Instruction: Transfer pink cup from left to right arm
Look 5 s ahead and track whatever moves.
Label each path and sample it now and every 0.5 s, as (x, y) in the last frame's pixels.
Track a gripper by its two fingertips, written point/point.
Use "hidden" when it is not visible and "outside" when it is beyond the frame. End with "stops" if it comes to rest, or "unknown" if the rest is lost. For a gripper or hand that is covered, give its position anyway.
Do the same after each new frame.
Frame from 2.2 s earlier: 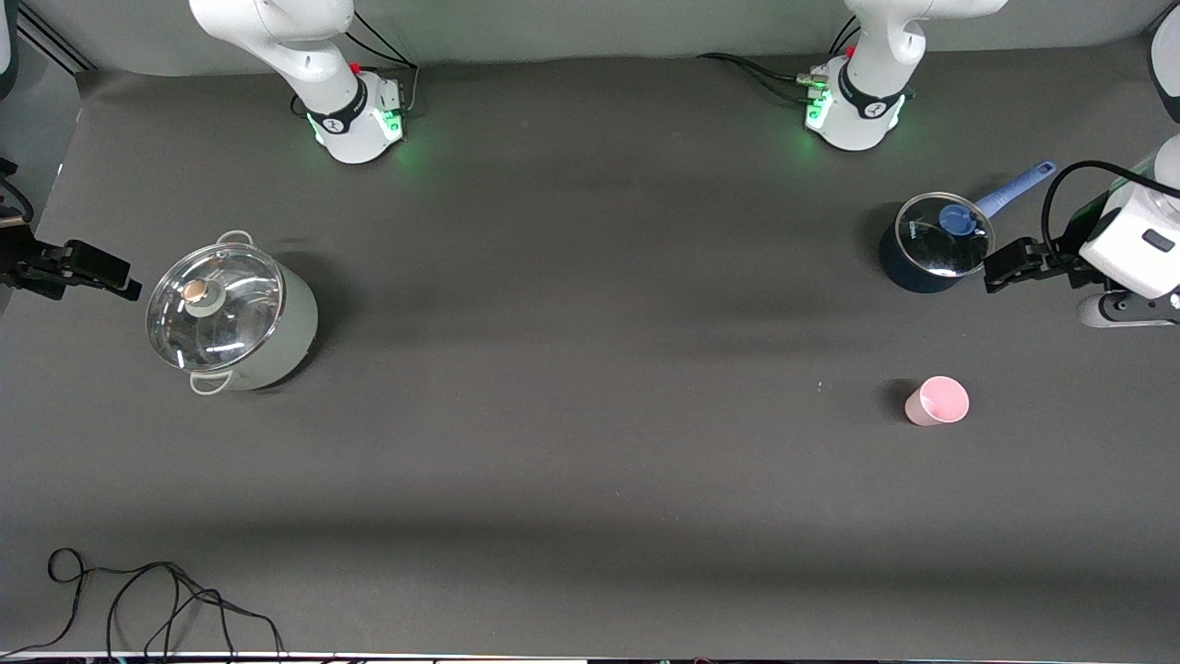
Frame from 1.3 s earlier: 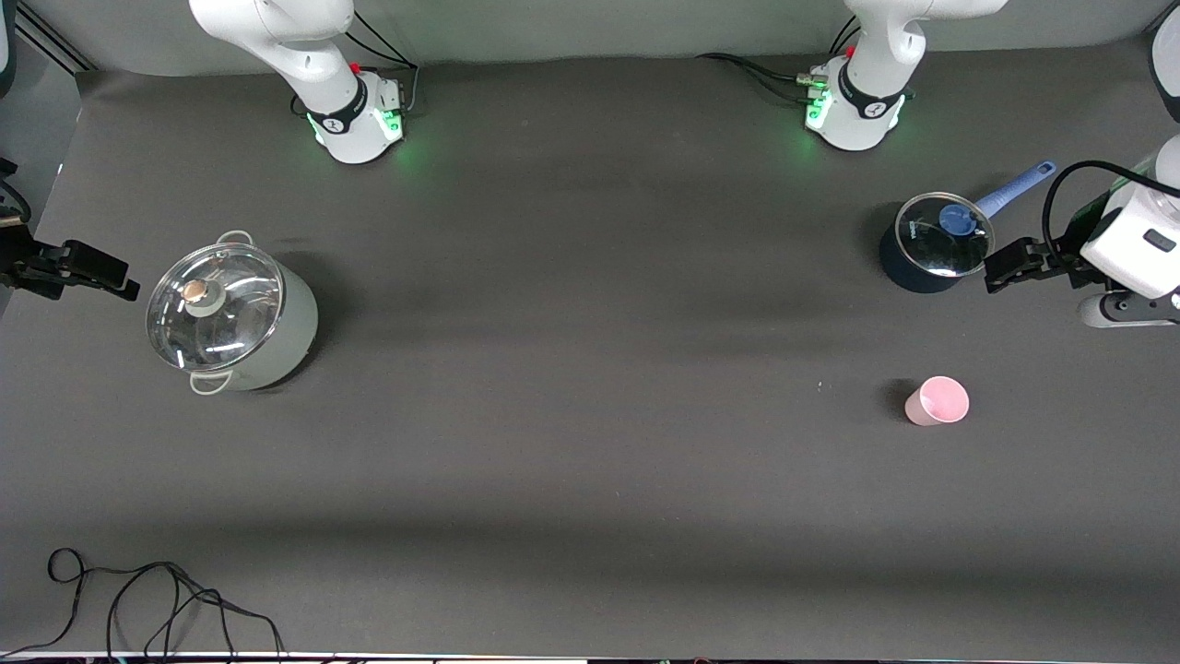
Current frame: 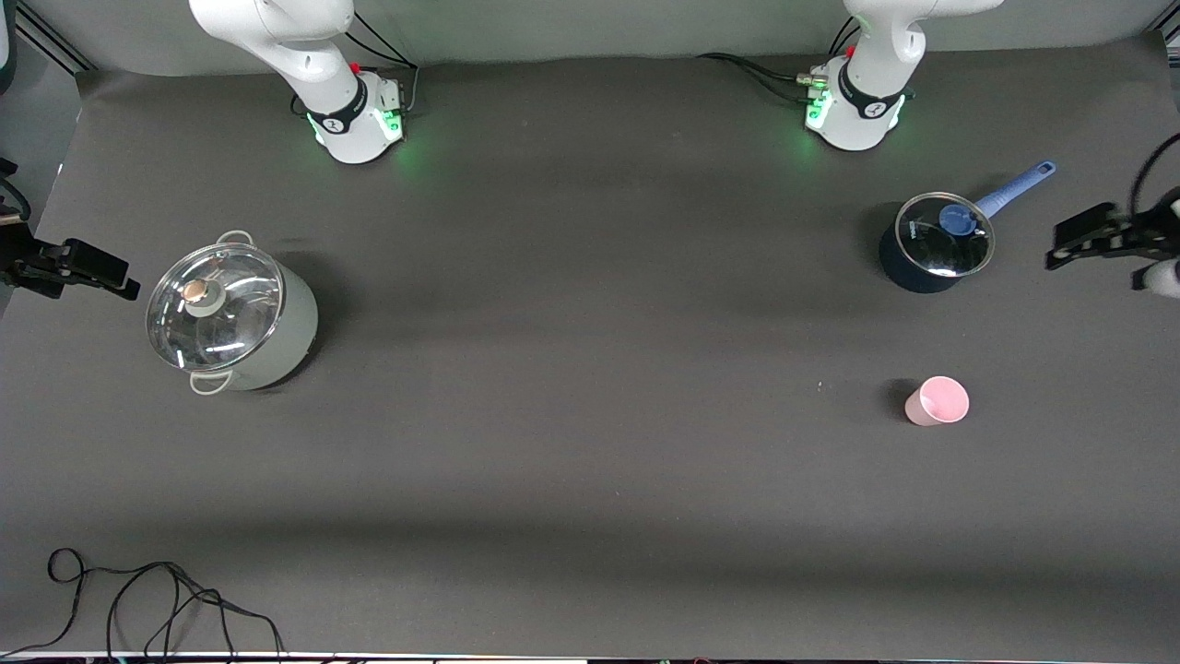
robot's left gripper: (1051, 264)/(1130, 283) (1143, 244)/outside (1146, 265)/(1173, 324) (1077, 314)/(1090, 370) (1040, 337)/(1058, 389) (1003, 357)/(1024, 405) (967, 381)/(990, 428) (951, 390)/(974, 438) (939, 391)/(961, 439) (926, 388)/(946, 435) (917, 390)/(936, 437)

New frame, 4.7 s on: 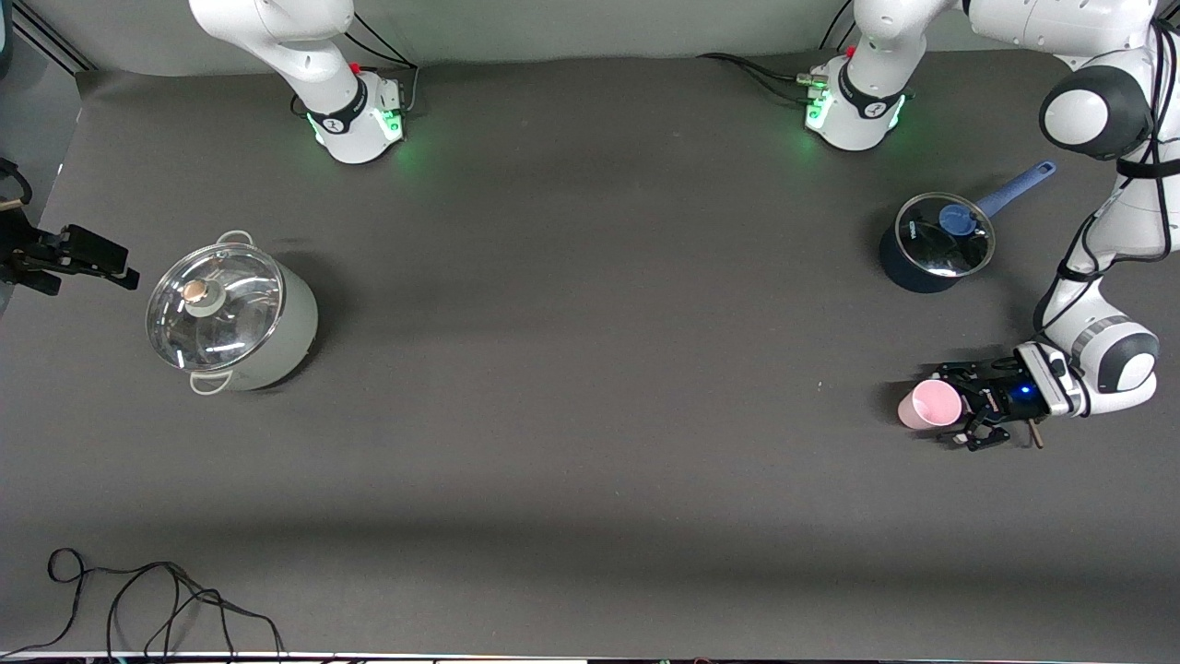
pink cup: (929, 406) (929, 406) (928, 413) (915, 424) (888, 458) (819, 484) (749, 511) (673, 514) (588, 476) (514, 421) (473, 388)
robot's left gripper: (920, 388)/(939, 435) (914, 392)/(934, 438) (910, 401)/(925, 436) (893, 408)/(907, 443) (880, 446)/(896, 485) (820, 471)/(835, 514) (747, 503)/(768, 550) (650, 504)/(679, 550) (563, 460)/(599, 503) (493, 407)/(528, 449) (454, 377)/(487, 419)
robot's right gripper: (60, 287)/(133, 283) (60, 287)/(133, 282) (60, 287)/(133, 282) (60, 287)/(133, 282) (58, 285)/(131, 280) (55, 284)/(129, 279) (53, 283)/(127, 278) (52, 283)/(126, 278) (52, 283)/(126, 278) (49, 279)/(119, 278) (120, 288)/(188, 293)

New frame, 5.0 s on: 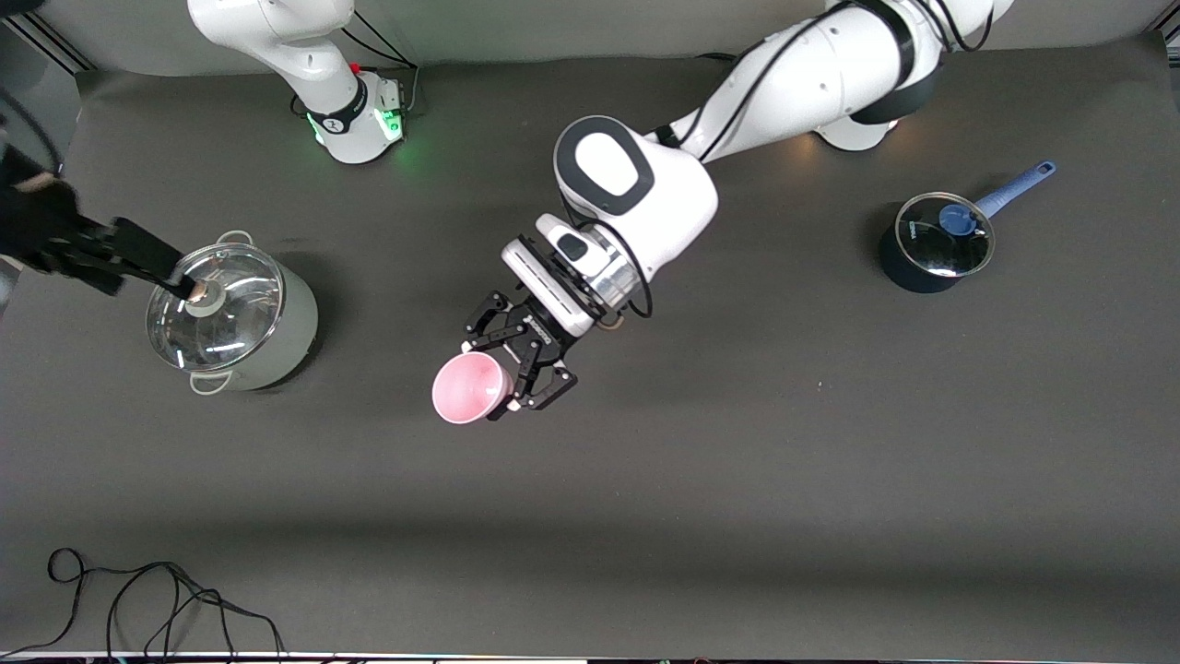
pink cup: (472, 387) (470, 388) (468, 389) (466, 387) (463, 384) (463, 384) (463, 384) (462, 383) (460, 380) (449, 391) (435, 406)
robot's right gripper: (124, 289)/(191, 294) (225, 312)/(295, 313) (311, 333)/(381, 336) (338, 345)/(392, 378) (387, 345)/(439, 381) (404, 344)/(456, 380) (411, 339)/(461, 372) (428, 352)/(450, 367) (438, 362)/(442, 365) (438, 363)/(442, 365) (430, 374)/(433, 375)

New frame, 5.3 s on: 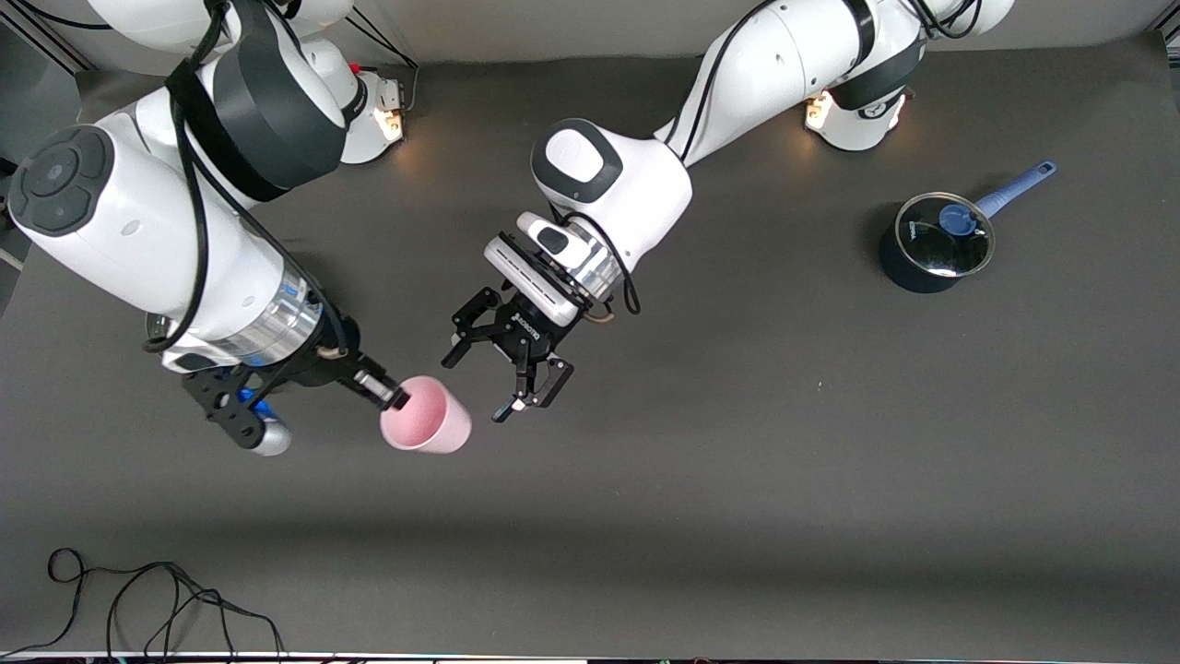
pink cup: (426, 415) (318, 448) (225, 431) (135, 403) (165, 430) (231, 462) (271, 474) stops
robot's left gripper: (444, 370)/(492, 421) (494, 417)/(543, 472) (582, 461)/(624, 524) (723, 491)/(756, 560) (845, 460)/(871, 525) (955, 406)/(991, 458) (1047, 318)/(1106, 346) (1063, 283)/(1130, 279) (1048, 277)/(1117, 273) (1049, 275)/(1120, 270) (1042, 283)/(1117, 278)
robot's right gripper: (399, 401)/(401, 403) (292, 437)/(295, 439) (143, 432)/(146, 433) (62, 393)/(65, 394) (127, 431)/(130, 431) (209, 465)/(211, 465) (247, 478)/(250, 478) (240, 480)/(257, 479) (213, 481)/(263, 478) (148, 457)/(207, 451) (42, 386)/(113, 381)

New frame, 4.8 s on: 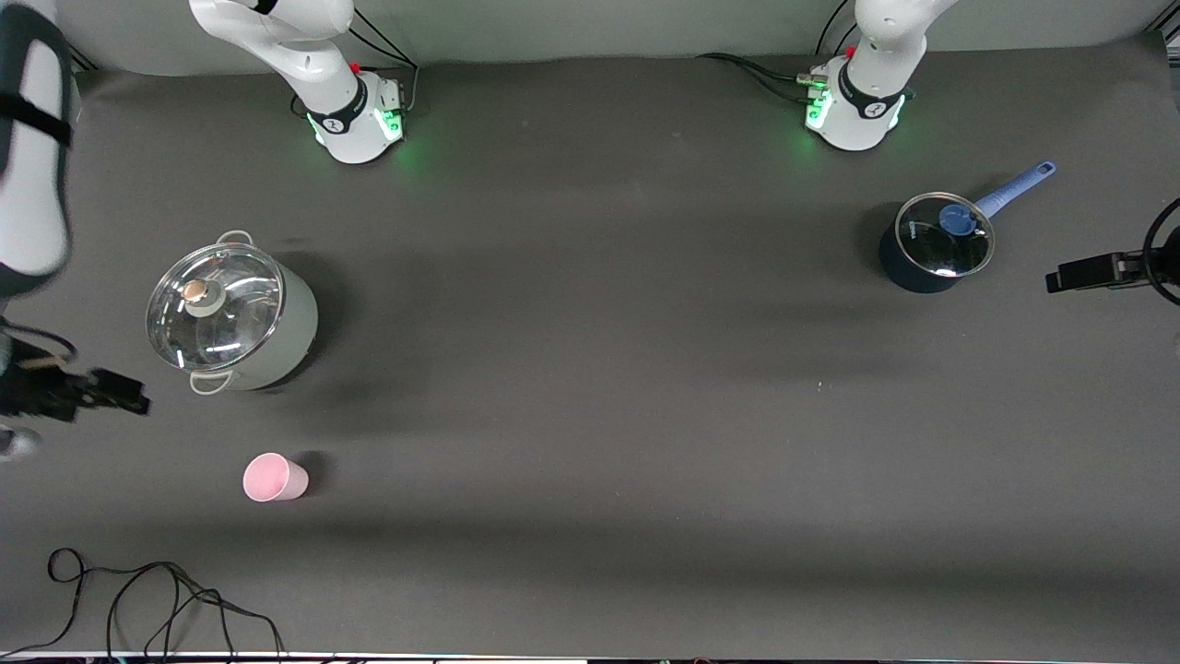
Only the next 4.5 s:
robot's left gripper: (1051, 284)/(1125, 279) (1066, 276)/(1143, 274) (1046, 280)/(1125, 280) (1000, 264)/(1075, 260) (954, 272)/(1028, 267) (964, 287)/(1039, 286) (971, 298)/(1049, 297) (1005, 293)/(1083, 292) (1026, 273)/(1107, 274) (980, 268)/(1059, 265)
robot's right gripper: (78, 415)/(146, 410) (18, 359)/(92, 353) (29, 348)/(104, 339) (35, 350)/(108, 348) (54, 348)/(127, 346) (77, 326)/(146, 323) (77, 304)/(146, 301) stops

